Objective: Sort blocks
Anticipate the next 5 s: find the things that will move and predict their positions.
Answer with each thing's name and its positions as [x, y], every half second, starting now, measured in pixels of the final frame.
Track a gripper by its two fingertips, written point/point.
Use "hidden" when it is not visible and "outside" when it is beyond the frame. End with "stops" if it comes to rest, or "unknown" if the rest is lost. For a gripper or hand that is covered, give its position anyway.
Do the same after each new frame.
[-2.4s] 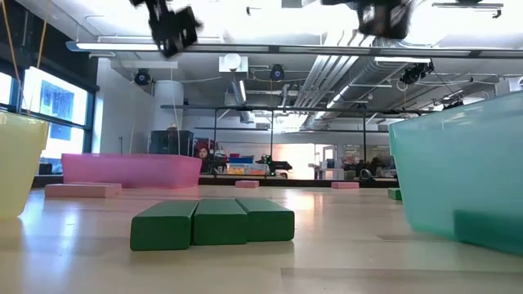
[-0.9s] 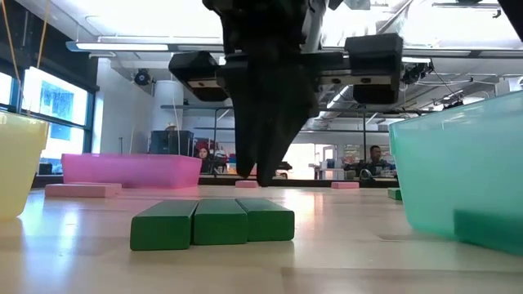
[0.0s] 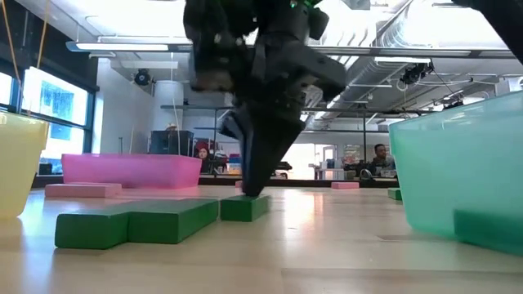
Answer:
green block: [244, 208] [286, 205] [327, 202] [327, 200] [299, 197] [283, 196] [283, 196] [283, 196] [284, 196] [333, 52] hidden
robot's right gripper: [255, 205]/[255, 205] [305, 192]/[305, 192] [346, 193]/[346, 193] [328, 197]/[328, 197] [297, 186]/[297, 186] [271, 115]/[271, 115] [271, 144]/[270, 148] [295, 175]/[282, 175] [295, 200]/[289, 199] [341, 65]/[341, 66] outside

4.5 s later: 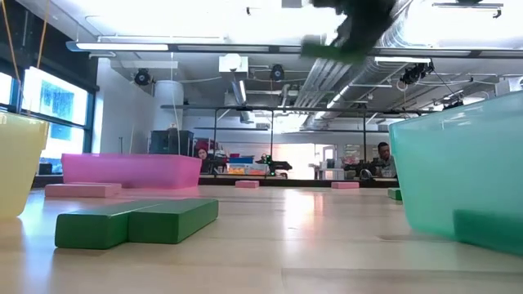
green block: [402, 194] [402, 194] [402, 194] [402, 194] [402, 194] [397, 179] [382, 133] hidden hidden hidden hidden
robot's left gripper: outside outside outside outside outside outside outside outside outside [180, 77]/[149, 35] [139, 135]/[132, 131]
robot's right gripper: [341, 65]/[341, 66] outside outside [428, 163]/[456, 165] [385, 184]/[411, 186] [390, 202]/[412, 203] [389, 94]/[391, 96] outside outside outside outside

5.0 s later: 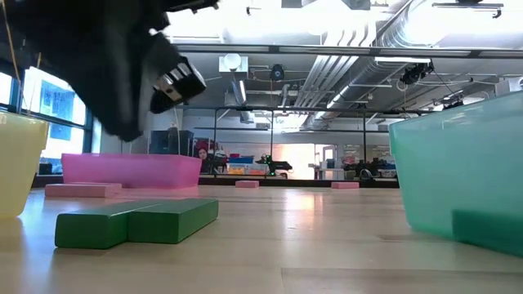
green block: [173, 220] [173, 220] [179, 220] [181, 220] [182, 220] [193, 221] [200, 221] stops
green block: [109, 224] [109, 224] [124, 220] [128, 220] [130, 220] [168, 210] [188, 201] [177, 197] [173, 195] [173, 195] [179, 192]
robot's left gripper: [139, 135]/[132, 131] [125, 184]/[125, 183] [131, 196]/[131, 196] [162, 206]/[162, 206] [152, 129]/[152, 129] [166, 201]/[166, 201] [222, 200]/[222, 200] [176, 174]/[176, 174] [154, 163]/[153, 163] [167, 178]/[174, 175] [161, 205]/[167, 207]
robot's right gripper: outside outside outside/[505, 22] outside/[498, 25] outside/[484, 28] outside/[484, 28] outside/[483, 28] outside/[459, 29] outside/[454, 30] outside/[447, 31] [423, 3]/[431, 37]

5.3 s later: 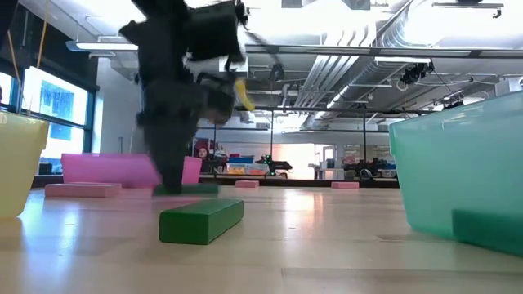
green block: [186, 189] [314, 37] hidden hidden hidden hidden hidden hidden hidden hidden hidden
robot's left gripper: [177, 192]/[178, 191] [355, 17]/[358, 9] [476, 45]/[496, 14] [365, 15]/outside [218, 131]/[262, 93] [201, 229]/[251, 221] [229, 185]/[234, 183] outside [506, 68]/outside [340, 18]/outside outside
robot's right gripper: outside outside outside outside outside outside outside outside outside outside [388, 65]/[390, 65]

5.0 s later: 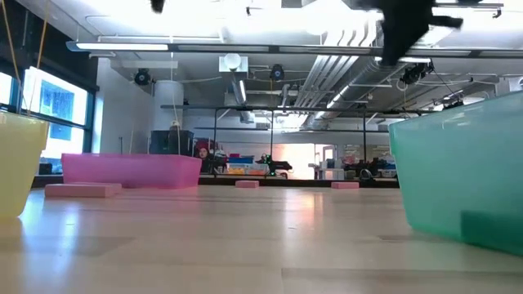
green plastic bin: [478, 174] [478, 174] [478, 174] [478, 174] [477, 174] [473, 174] [459, 174] [446, 174] stops
robot's left gripper: outside [219, 15]/outside [253, 20]/[252, 1] [241, 17]/[236, 0] [235, 22]/[230, 6] [234, 22]/[230, 7] [235, 22]/[230, 6] [235, 23]/[230, 6] [235, 27]/[231, 11] [236, 29]/[232, 14] [236, 40]/[233, 24]
robot's right gripper: [388, 65]/[390, 65] [358, 132]/[358, 132] [374, 148]/[374, 148] [399, 159]/[399, 159] [423, 160]/[423, 160] [430, 166]/[430, 166] [421, 170]/[421, 170] [397, 178]/[397, 178] [412, 180]/[412, 180] stops

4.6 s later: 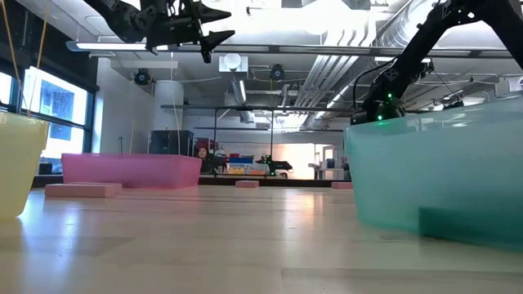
green plastic bin: [449, 174] [443, 174] [443, 174] [441, 174] stops
robot's left gripper: [236, 31]/[232, 15] [236, 39]/[233, 24] [236, 37]/[232, 22] [235, 42]/[232, 26] [235, 43]/[232, 27] [235, 43]/[232, 27] [239, 40]/[236, 23] outside outside outside outside
robot's right gripper: [415, 177]/[415, 177] [414, 180]/[414, 180] [421, 170]/[421, 170] [436, 185]/[436, 185] [421, 185]/[421, 185] [403, 188]/[403, 188] [386, 192]/[386, 192] [360, 191]/[360, 191] [352, 194]/[352, 194] [337, 187]/[337, 187] [327, 158]/[327, 158]

